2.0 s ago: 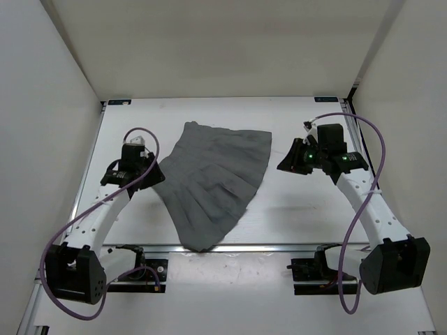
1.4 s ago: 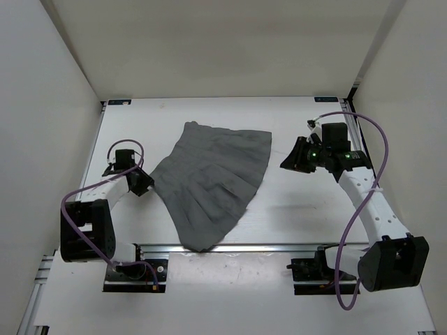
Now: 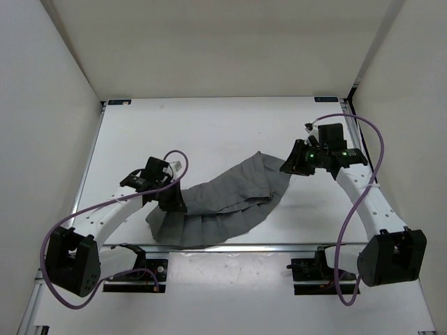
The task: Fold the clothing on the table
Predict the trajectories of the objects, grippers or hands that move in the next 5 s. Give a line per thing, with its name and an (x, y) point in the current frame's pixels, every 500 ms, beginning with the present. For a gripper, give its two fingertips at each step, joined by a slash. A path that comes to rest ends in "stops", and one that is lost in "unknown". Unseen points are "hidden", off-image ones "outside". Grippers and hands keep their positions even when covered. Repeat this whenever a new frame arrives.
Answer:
gray pleated skirt: (222, 206) (218, 206) (220, 206) (225, 207) (229, 208) (231, 215) (230, 217) (225, 216) (221, 216) (216, 207) (192, 195)
robot's left gripper: (186, 209)/(186, 209) (181, 208)/(181, 208) (181, 207)/(181, 207) (179, 207)/(179, 207) (184, 195)/(184, 195) (184, 198)/(184, 198) (183, 203)/(183, 203) (181, 200)/(181, 200) (183, 188)/(183, 188) (184, 164)/(184, 164) (171, 179)/(171, 179)
robot's right gripper: (280, 169)/(285, 170) (270, 182)/(277, 184) (264, 192)/(270, 196) (266, 198)/(266, 198) (285, 185)/(285, 185) (285, 190)/(285, 190) (279, 193)/(279, 193) (264, 150)/(275, 153) (286, 180)/(298, 181) (291, 188)/(303, 190) (279, 190)/(290, 190)

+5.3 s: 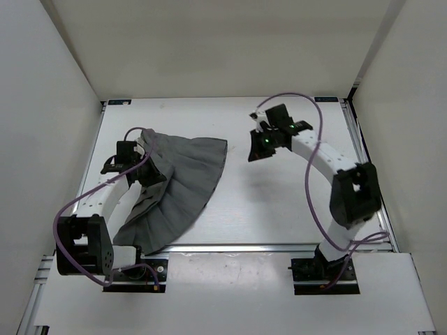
gray pleated skirt: (175, 187) (173, 191) (177, 198) (199, 210) (203, 206) (203, 204) (202, 205) (202, 205) (201, 207) (199, 209) (210, 180)
robot's left gripper: (166, 178)/(166, 178) (168, 190)/(168, 190) (165, 192)/(165, 192) (181, 186)/(181, 186) (177, 156)/(177, 156) (178, 159)/(178, 159) (176, 159)/(176, 159) (175, 162)/(175, 162) (173, 165)/(173, 165) (173, 165)/(173, 165) (177, 151)/(177, 151)
robot's right gripper: (249, 160)/(249, 160) (218, 164)/(218, 164) (232, 193)/(232, 193) (272, 228)/(272, 228) (258, 163)/(267, 163) (252, 147)/(258, 147) (241, 153)/(244, 154) (239, 155)/(244, 157) (229, 154)/(233, 155) (237, 159)/(241, 161) (247, 145)/(247, 145)

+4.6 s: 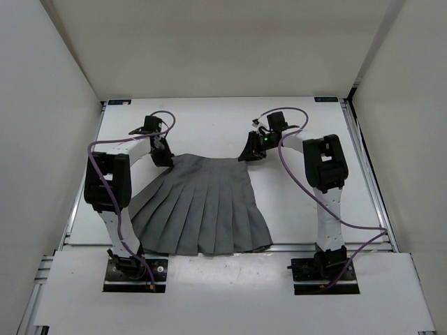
gray pleated skirt: (199, 209) (213, 173) (226, 137) (232, 161) (234, 171) (235, 185) (236, 201) (233, 216) (232, 219) (231, 217) (231, 205)
robot's left gripper: (173, 165)/(173, 165) (181, 139)/(181, 139) (186, 115)/(186, 115) (179, 113)/(179, 113) (191, 133)/(191, 133) (189, 130)/(189, 130) (192, 176)/(192, 176) (180, 204)/(184, 202) (174, 202)/(177, 201) (193, 200)/(193, 200) (192, 181)/(192, 181)
robot's right gripper: (239, 160)/(240, 160) (251, 132)/(251, 132) (271, 103)/(271, 103) (302, 122)/(302, 122) (279, 127)/(279, 127) (275, 128)/(275, 128) (282, 164)/(282, 164) (276, 202)/(277, 203) (280, 207)/(284, 207) (275, 227)/(275, 227) (271, 175)/(271, 175)

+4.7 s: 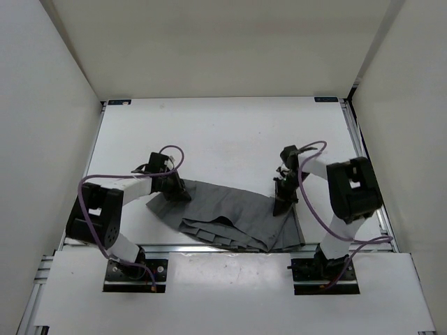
gray pleated skirt: (230, 216) (231, 195) (232, 182) (232, 182) (232, 182) (231, 182) (228, 186) (227, 200) (228, 204) stops
robot's left gripper: (190, 198)/(190, 198) (195, 170)/(195, 170) (190, 167)/(190, 167) (185, 172)/(185, 172) (184, 174)/(184, 174) (182, 174)/(182, 174) (179, 174)/(179, 174) (180, 175)/(180, 175) (194, 173)/(194, 173) (183, 167)/(183, 167) (186, 181)/(186, 181)
robot's right gripper: (274, 214)/(274, 214) (271, 151)/(272, 152) (233, 183)/(240, 177) (238, 180)/(243, 174) (230, 183)/(236, 176) (232, 178)/(234, 176) (228, 180)/(228, 180) (229, 210)/(230, 208) (228, 193)/(228, 193) (227, 217)/(227, 217) (238, 183)/(249, 183)

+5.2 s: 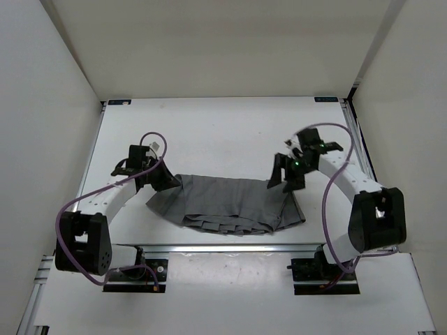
gray pleated skirt: (228, 204) (228, 204) (228, 204) (222, 204) (245, 196) (241, 189) (231, 190) (224, 192) (221, 191) (220, 195) (219, 199)
robot's left gripper: (179, 183)/(179, 183) (172, 183)/(172, 183) (160, 187)/(160, 187) (161, 197)/(161, 197) (193, 206)/(193, 206) (205, 207)/(205, 207) (205, 205)/(205, 205) (195, 202)/(195, 202) (190, 162)/(190, 162) (205, 201)/(205, 201) (196, 190)/(196, 190)
robot's right gripper: (268, 187)/(282, 191) (281, 199)/(296, 206) (289, 190)/(304, 197) (272, 206)/(273, 207) (292, 192)/(292, 192) (271, 165)/(271, 165) (228, 175)/(228, 175) (203, 174)/(211, 175) (237, 153)/(237, 153) (240, 194)/(240, 194) (238, 170)/(238, 170)

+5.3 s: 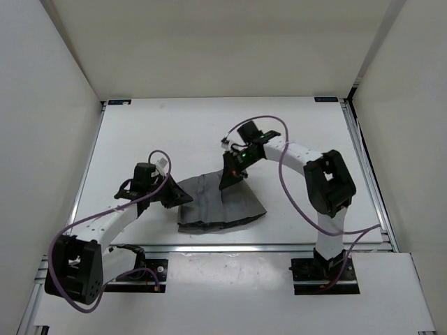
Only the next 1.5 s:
robot's left gripper: (193, 199)/(193, 199) (187, 228)/(187, 228) (189, 197)/(189, 197) (186, 220)/(186, 220)
robot's right gripper: (219, 189)/(219, 189) (223, 221)/(223, 221) (235, 192)/(235, 192) (246, 219)/(246, 219)

